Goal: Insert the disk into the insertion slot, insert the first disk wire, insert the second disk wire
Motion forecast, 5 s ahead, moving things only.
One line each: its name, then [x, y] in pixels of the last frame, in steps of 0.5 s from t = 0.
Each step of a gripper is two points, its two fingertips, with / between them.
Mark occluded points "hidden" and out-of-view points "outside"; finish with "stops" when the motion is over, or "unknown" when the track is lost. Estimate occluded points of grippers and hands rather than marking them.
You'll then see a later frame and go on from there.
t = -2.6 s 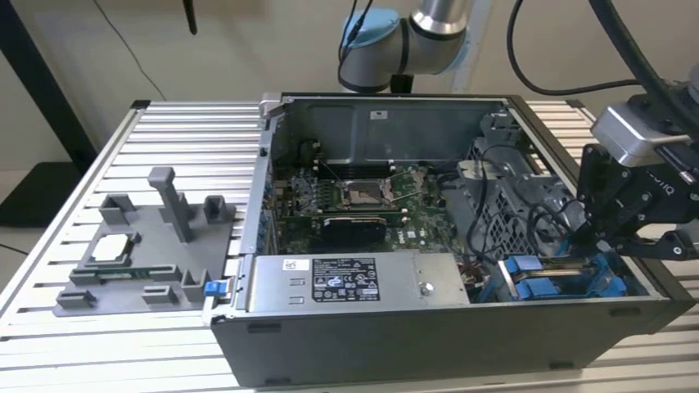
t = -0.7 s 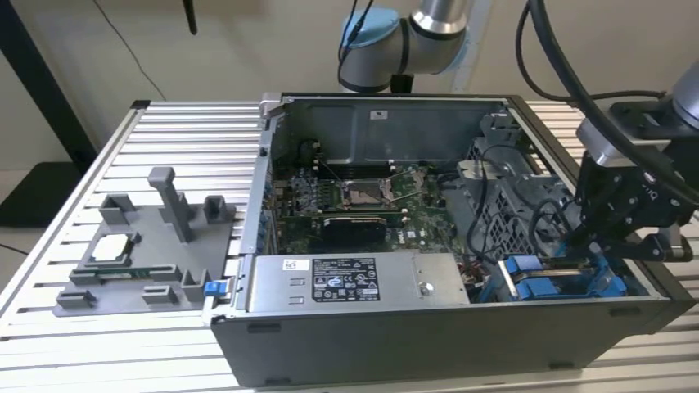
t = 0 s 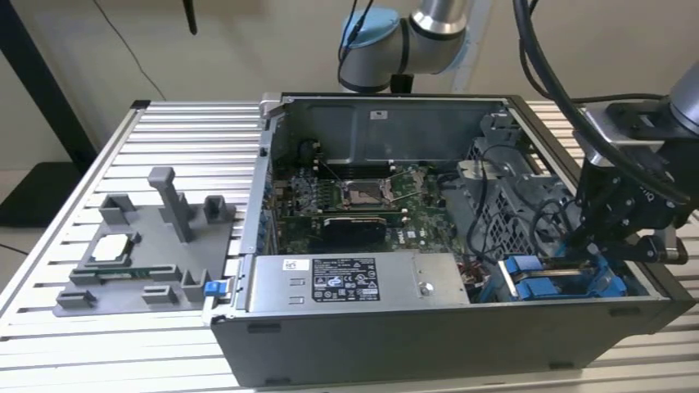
gripper: [576, 250]/[576, 250] [576, 251]/[576, 251] [575, 251]/[575, 251] [574, 252]/[574, 252] [574, 253]/[574, 253] [568, 243]/[580, 267] [565, 216]/[598, 283] [568, 209]/[603, 277] [572, 203]/[607, 271] [576, 196]/[613, 265] [579, 191]/[617, 260]

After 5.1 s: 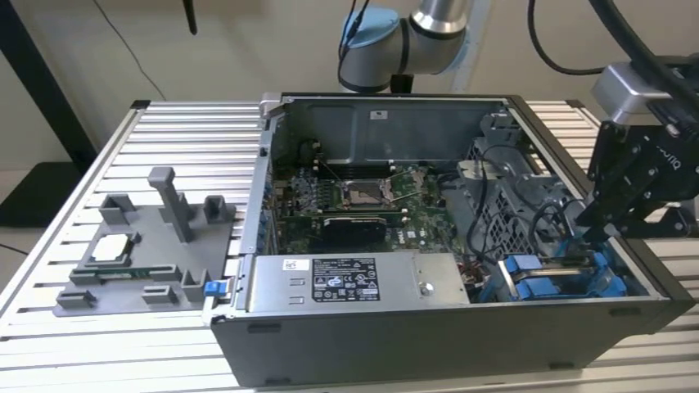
gripper: [580, 190]/[617, 259] [582, 188]/[620, 256] [582, 187]/[620, 256] [583, 186]/[621, 255] [584, 184]/[623, 253] [587, 182]/[626, 251] stops

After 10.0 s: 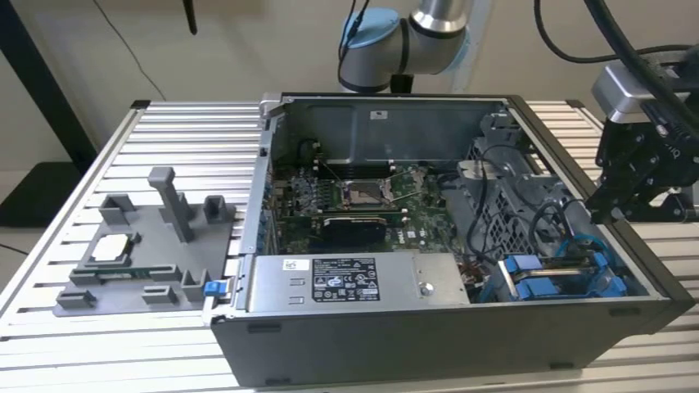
gripper: [589, 175]/[623, 241] [588, 175]/[621, 241] [597, 213]/[597, 213] [597, 214]/[597, 214] [598, 214]/[598, 214] [597, 213]/[597, 213] [591, 211]/[591, 211] [585, 209]/[585, 209] [581, 206]/[581, 206] [580, 202]/[580, 202] [578, 199]/[578, 199]

